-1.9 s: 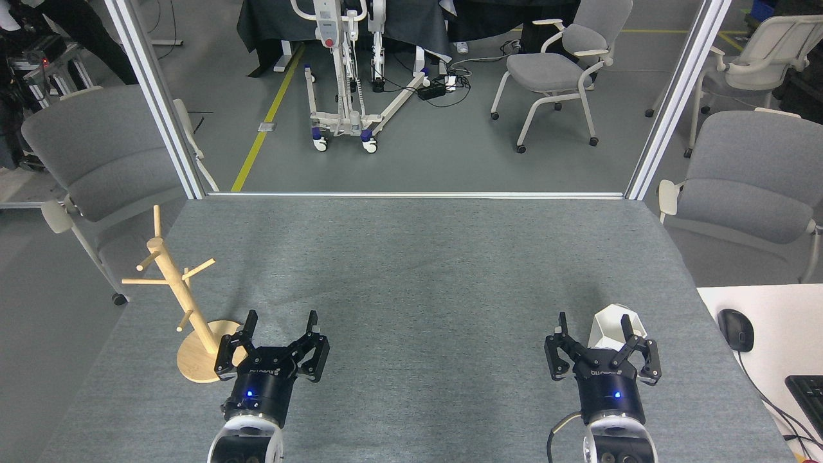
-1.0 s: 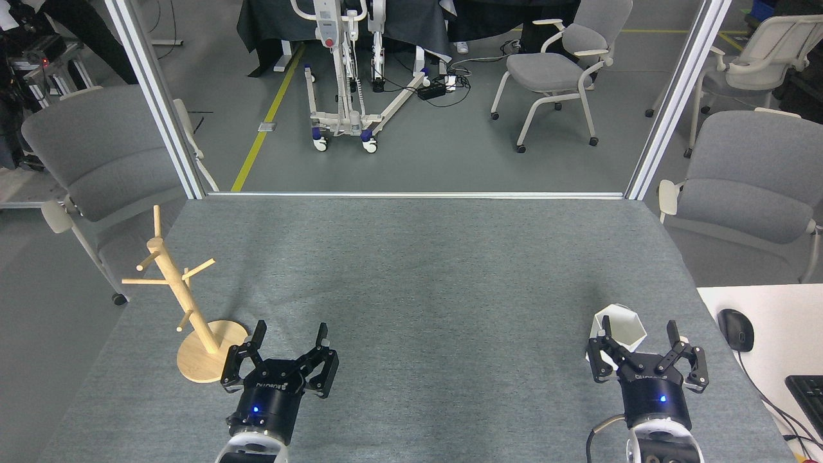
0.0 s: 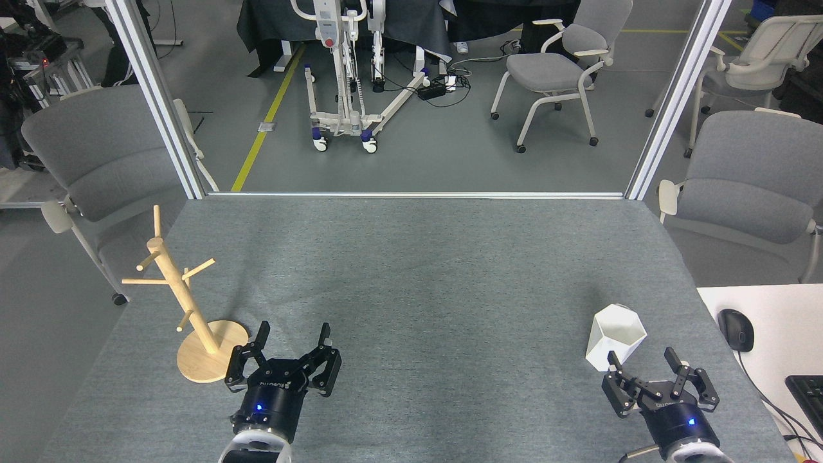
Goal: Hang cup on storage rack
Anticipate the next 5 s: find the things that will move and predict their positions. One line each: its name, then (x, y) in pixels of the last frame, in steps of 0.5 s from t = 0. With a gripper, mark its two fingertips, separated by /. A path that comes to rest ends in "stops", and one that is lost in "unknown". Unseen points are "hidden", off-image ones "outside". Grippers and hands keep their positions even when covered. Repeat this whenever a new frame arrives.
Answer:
white hexagonal cup: (615, 337) (615, 337) (615, 337) (615, 337) (615, 337) (615, 337) (615, 337) (615, 337) (616, 333) (620, 310) (624, 251)
robot's right gripper: (663, 353)/(611, 358) (658, 348)/(607, 351) (645, 344)/(595, 348) (645, 339)/(595, 343) (645, 336)/(596, 339) (642, 334)/(593, 337) (641, 332)/(592, 333) (639, 327)/(590, 327) (625, 323)/(593, 323) (622, 303)/(607, 303) (637, 230)/(619, 230)

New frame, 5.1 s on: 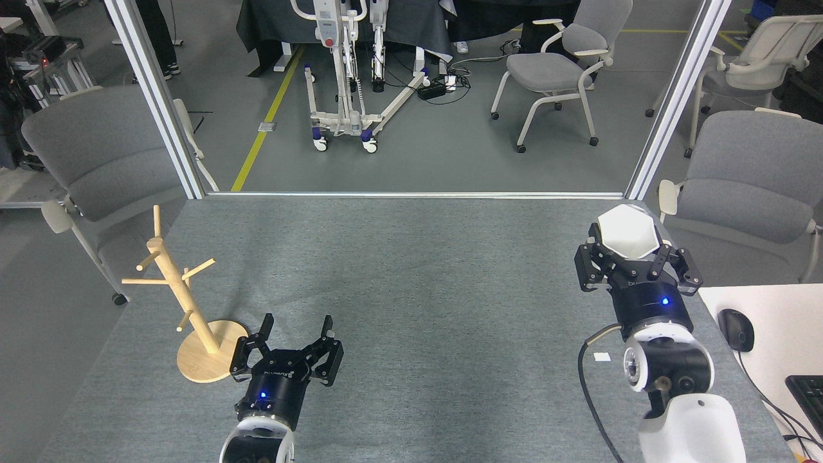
white hexagonal cup: (625, 242) (543, 251) (519, 257) (496, 266) (482, 275) (471, 290) (473, 298) (463, 292) (448, 309) (350, 361) (180, 382)
robot's left gripper: (265, 312)/(319, 312) (327, 314)/(384, 334) (397, 279)/(447, 312) (438, 276)/(482, 319) (450, 272)/(491, 315) (471, 280)/(488, 297) (479, 299)/(479, 299) (471, 297)/(471, 297) (456, 311)/(456, 311) (364, 353)/(364, 353) (187, 397)/(187, 397)
robot's right gripper: (625, 225)/(607, 225) (549, 238)/(530, 236) (526, 247)/(506, 244) (504, 256)/(485, 253) (493, 262)/(474, 260) (475, 282)/(457, 280) (499, 301)/(438, 292) (484, 297)/(421, 292) (478, 248)/(407, 247) (613, 232)/(563, 217) (641, 324)/(589, 324)

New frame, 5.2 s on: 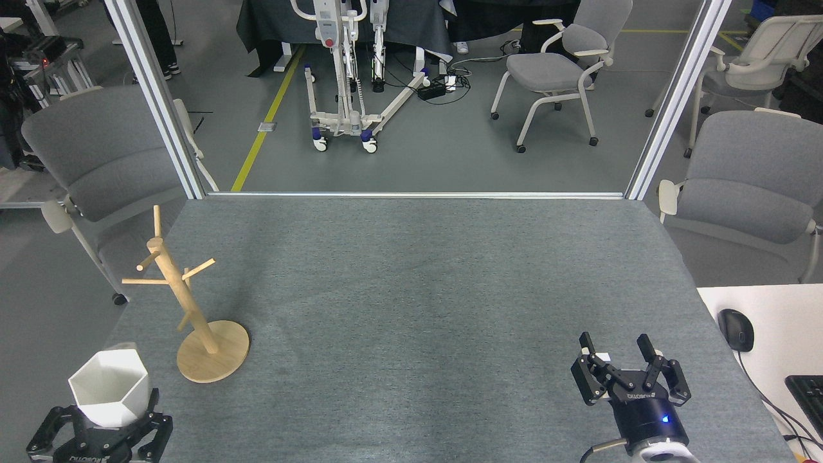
white hexagonal cup: (112, 388) (58, 322) (96, 305) (110, 294) (128, 290) (133, 298) (140, 314) (148, 317) stops
robot's left gripper: (128, 376)/(128, 376) (66, 315)/(66, 315) (98, 299)/(98, 299) (103, 287)/(103, 287) (127, 285)/(137, 286) (97, 290)/(161, 298) (90, 321)/(153, 327) (129, 343)/(187, 347) (261, 313)/(313, 315) (296, 294)/(350, 297) (297, 296)/(352, 299)
robot's right gripper: (637, 338)/(584, 338) (625, 340)/(567, 341) (617, 328)/(561, 328) (611, 307)/(555, 307) (618, 306)/(563, 305) (618, 306)/(563, 304) (616, 307)/(562, 306) (624, 310)/(569, 310) (637, 312)/(582, 312) (635, 310)/(580, 312) (635, 317)/(580, 318)

